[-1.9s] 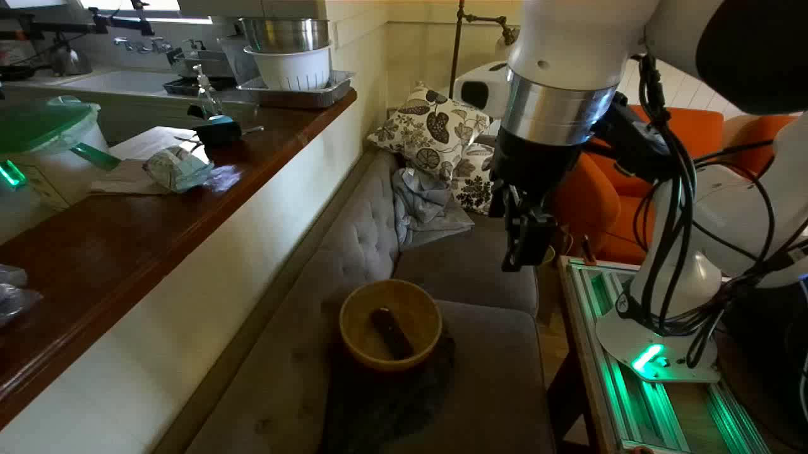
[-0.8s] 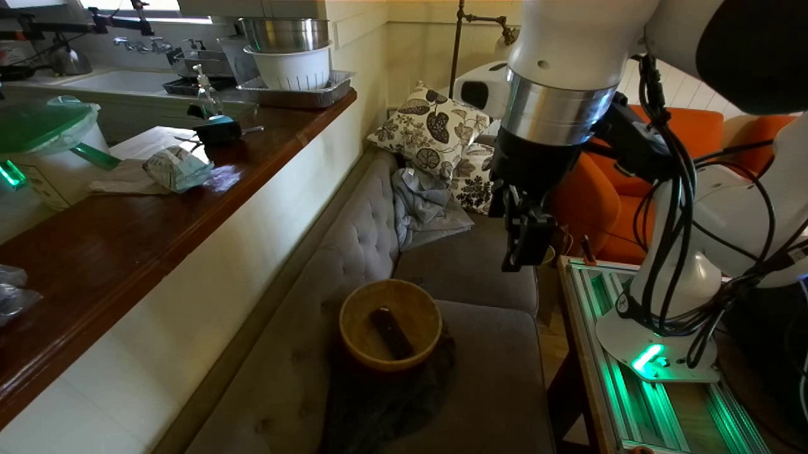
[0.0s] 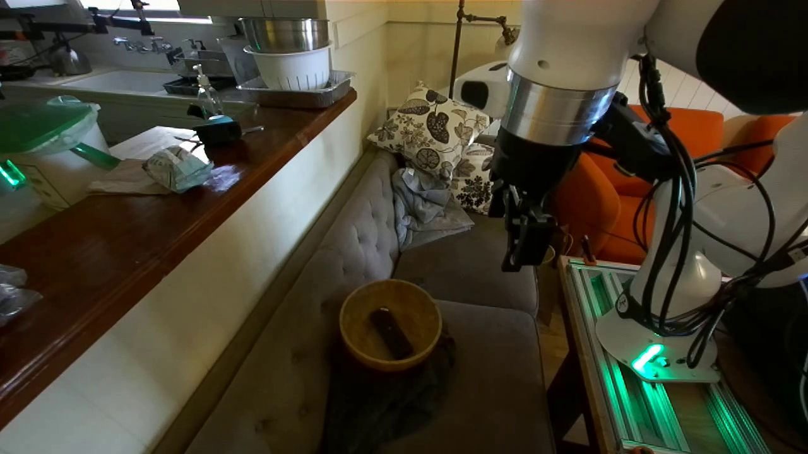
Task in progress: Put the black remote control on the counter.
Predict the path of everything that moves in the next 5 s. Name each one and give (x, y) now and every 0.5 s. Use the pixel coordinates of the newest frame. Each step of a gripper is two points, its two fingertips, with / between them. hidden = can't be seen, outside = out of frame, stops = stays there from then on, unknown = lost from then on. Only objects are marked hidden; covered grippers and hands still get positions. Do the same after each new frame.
gripper: (493, 215)/(506, 264) (493, 215)/(506, 264) (494, 215)/(506, 264) (458, 226)/(458, 273) (442, 246)/(423, 282) (437, 259)/(415, 291) (437, 259)/(408, 282) (425, 278)/(395, 294) (429, 277)/(402, 296) (431, 285)/(403, 299) (436, 302)/(409, 309)

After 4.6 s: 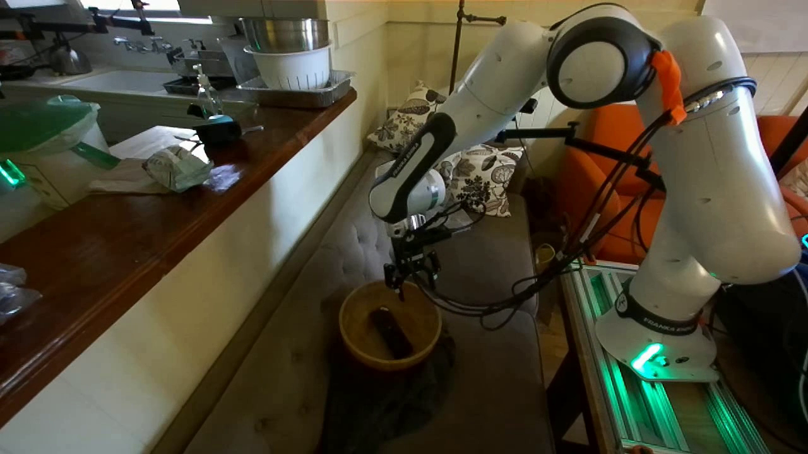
gripper: (433, 288)/(405, 300) (435, 305)/(408, 312) (425, 308)/(399, 315) (410, 314)/(384, 323) (404, 322)/(377, 333) (398, 311)/(373, 325) (401, 311)/(378, 328) (407, 327)/(383, 345) (404, 331)/(378, 345) (402, 329)/(376, 343) (397, 323)/(372, 337)

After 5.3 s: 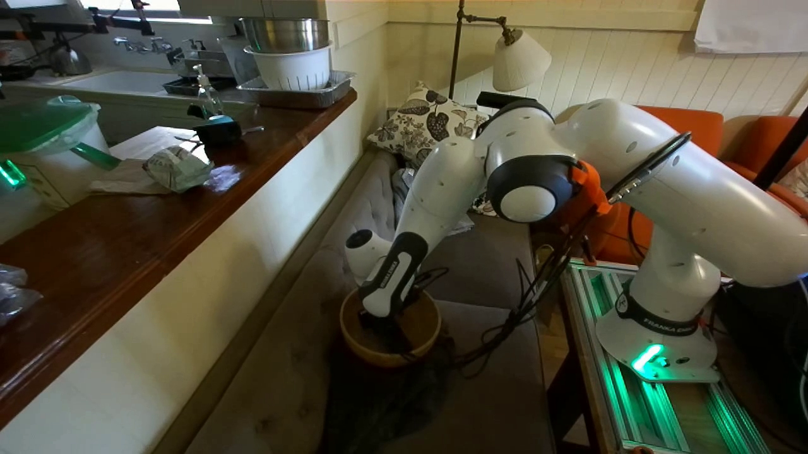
black remote control: (391, 330) (393, 330) (394, 330) (400, 315) (410, 295) (427, 272) (436, 257) (425, 240) (410, 191) (389, 154) (358, 140)
gripper: (400, 313)/(377, 328) (406, 317)/(384, 334) (403, 326)/(388, 338) (401, 320)/(386, 331) (423, 292)/(411, 304) (436, 266)/(424, 278) (446, 256)/(434, 267) (434, 244)/(423, 255) (417, 187)/(410, 201) (401, 149)/(399, 165) (377, 138)/(376, 157)

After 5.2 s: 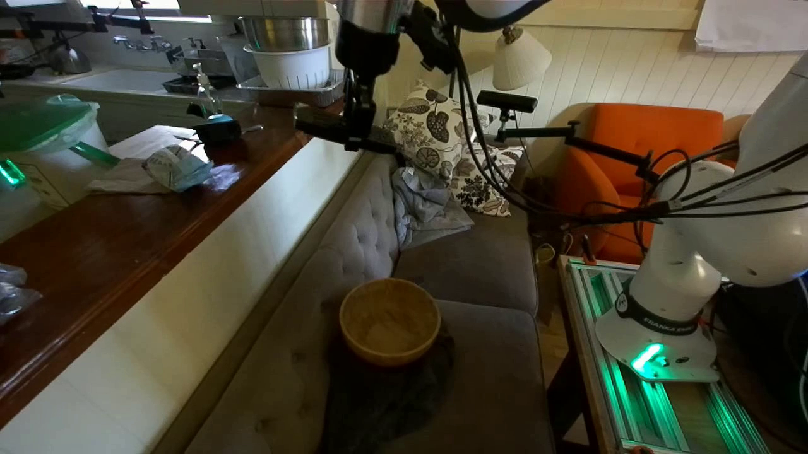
black remote control: (346, 135) (299, 148) (270, 185) (251, 199) (213, 224) (203, 213) (180, 213) (150, 208) (138, 198) (128, 182) (130, 181)
gripper: (349, 125)/(352, 148) (301, 138)/(316, 164) (275, 174)/(288, 197) (263, 191)/(267, 218) (232, 210)/(220, 240) (227, 201)/(210, 229) (208, 208)/(180, 233) (179, 199)/(142, 218) (153, 191)/(113, 209) (145, 161)/(115, 184) (152, 173)/(125, 196)

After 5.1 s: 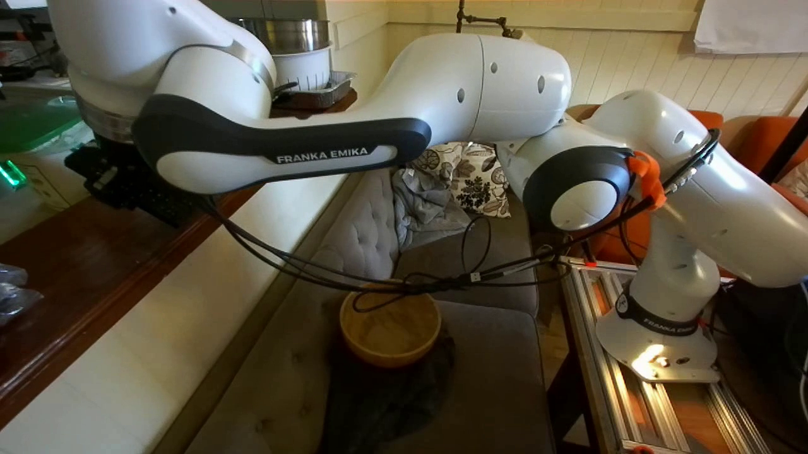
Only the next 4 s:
black remote control: (133, 184) (135, 198) (130, 202) (120, 208) (92, 207) (88, 209) (119, 235) stops
gripper: (154, 177)/(129, 201) (158, 190)/(134, 215) (155, 194)/(129, 219) (149, 201)/(121, 226) (117, 191)/(92, 221) (116, 195)/(92, 226) (120, 203)/(86, 242) (110, 219)/(97, 231) (97, 79)/(82, 88)

